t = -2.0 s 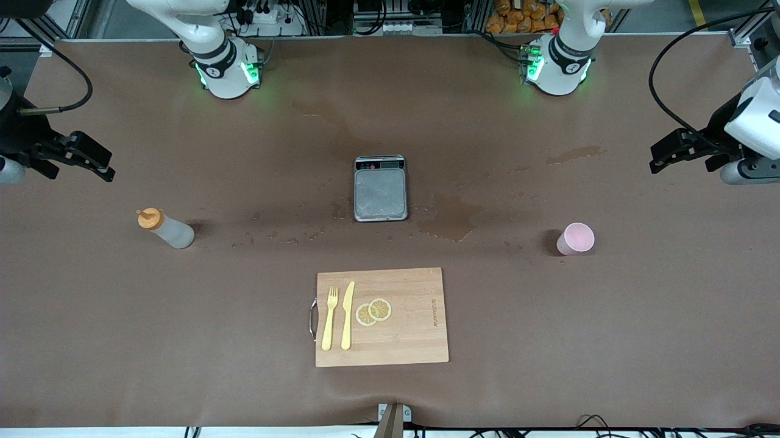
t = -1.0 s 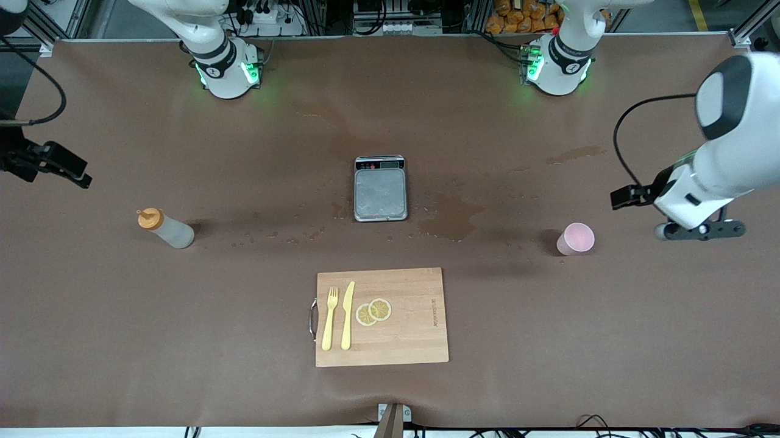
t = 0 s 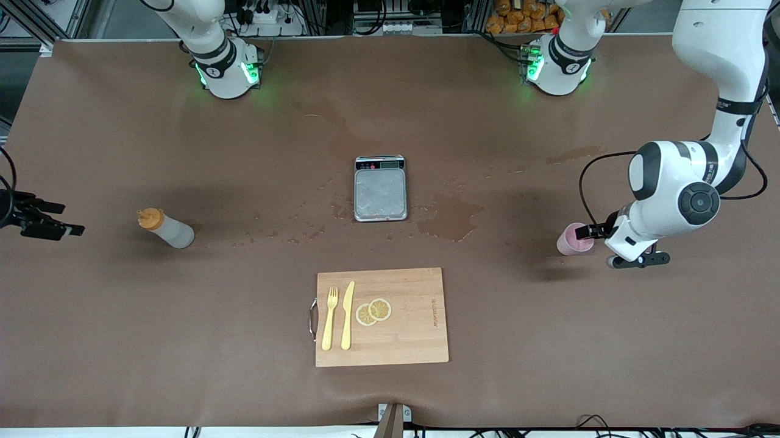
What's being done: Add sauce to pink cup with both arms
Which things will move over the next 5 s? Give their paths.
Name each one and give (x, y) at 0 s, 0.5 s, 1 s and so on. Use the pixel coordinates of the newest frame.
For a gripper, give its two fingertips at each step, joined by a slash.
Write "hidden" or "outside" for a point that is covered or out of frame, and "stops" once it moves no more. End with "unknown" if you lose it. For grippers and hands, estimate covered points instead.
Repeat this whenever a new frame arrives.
pink cup: (575, 238) (574, 239) (572, 240) (551, 232) (490, 211) (436, 193) (399, 186) (374, 187) stops
sauce bottle with orange cap: (168, 229) (168, 229) (168, 229) (168, 229) (168, 229) (169, 228) (170, 228) (174, 229) (183, 231) (193, 229) (206, 225)
robot's left gripper: (581, 237)/(613, 233) (583, 236)/(598, 234) (594, 242)/(595, 241) (566, 229)/(567, 229) (509, 213)/(510, 213) (446, 184)/(447, 183) (410, 177)/(411, 176) (385, 180)/(386, 179) (383, 185)/(384, 184) (383, 188)/(387, 186) (375, 190)/(402, 181)
robot's right gripper: (65, 210)/(83, 230) (112, 217)/(122, 246) (149, 222)/(158, 250) (156, 221)/(163, 249) (166, 216)/(174, 244) (174, 220)/(180, 237) (177, 220)/(182, 234) (179, 223)/(184, 237) (187, 223)/(195, 237) (195, 220)/(204, 235) (208, 215)/(216, 230)

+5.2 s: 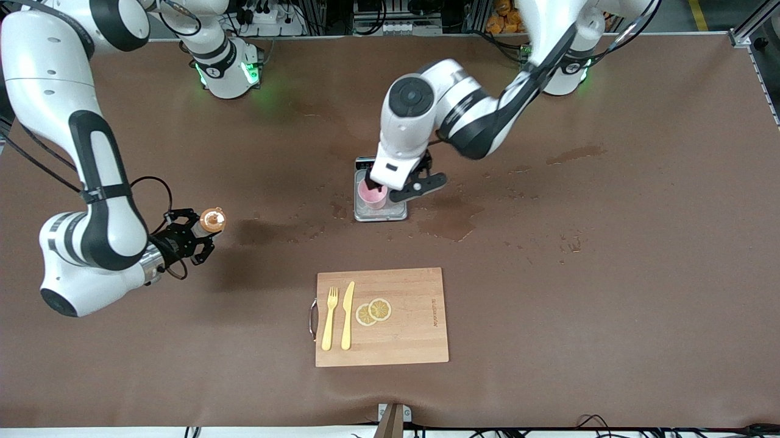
sauce bottle with orange cap: (210, 224) (240, 215) (271, 206) (286, 198) (297, 192) (303, 189) hidden hidden hidden hidden (245, 197)
robot's left gripper: (381, 188)/(414, 175) (472, 197)/(513, 184) (571, 216)/(616, 206) (623, 199)/(671, 191) (656, 183)/(707, 176) (664, 177)/(714, 169) (664, 174)/(715, 167) (665, 174)/(716, 168) (666, 174)/(717, 168) (661, 175)/(712, 169) (652, 176)/(703, 172)
robot's right gripper: (210, 214)/(219, 229) (237, 205)/(244, 221) (267, 194)/(271, 210) (271, 178)/(274, 194) (279, 169)/(280, 185) (285, 167)/(285, 183) (284, 163)/(283, 179) (282, 162)/(281, 178) (280, 163)/(279, 178) (271, 168)/(273, 186) (243, 181)/(251, 198)

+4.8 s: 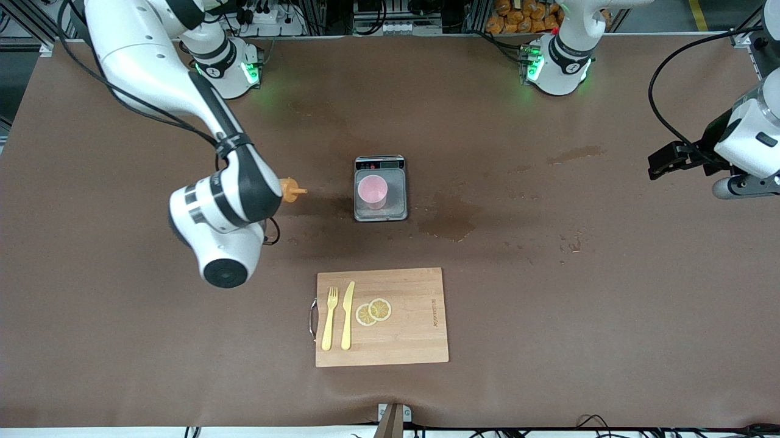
sauce bottle with orange cap: (264, 195) (202, 203) (167, 216) (158, 226) (163, 230) stops
robot's right gripper: (254, 177)/(260, 195) (192, 193)/(205, 209) (155, 213)/(169, 227) (157, 222)/(170, 235) (166, 225)/(177, 237) (158, 220)/(176, 242) (137, 218)/(159, 242) (114, 213)/(139, 238) (125, 193)/(160, 213) (123, 166)/(166, 184) (104, 182)/(150, 189)

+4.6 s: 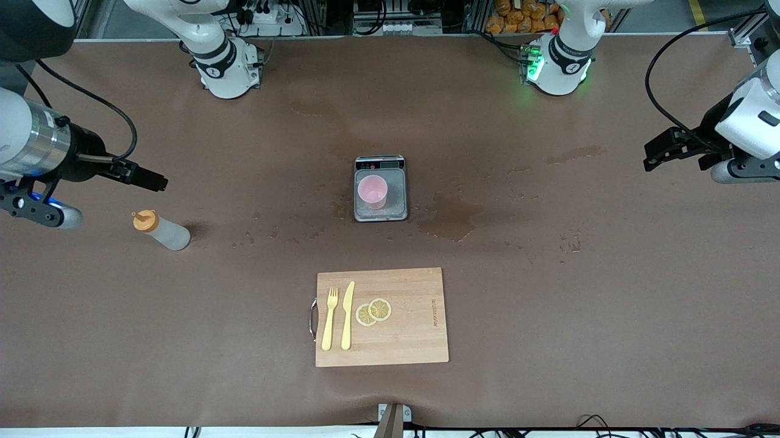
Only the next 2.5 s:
robot's right gripper: (121, 169)/(165, 185) (97, 181)/(143, 187) (95, 174)/(141, 178) (87, 174)/(135, 179) (79, 174)/(129, 179) (80, 174)/(129, 179)

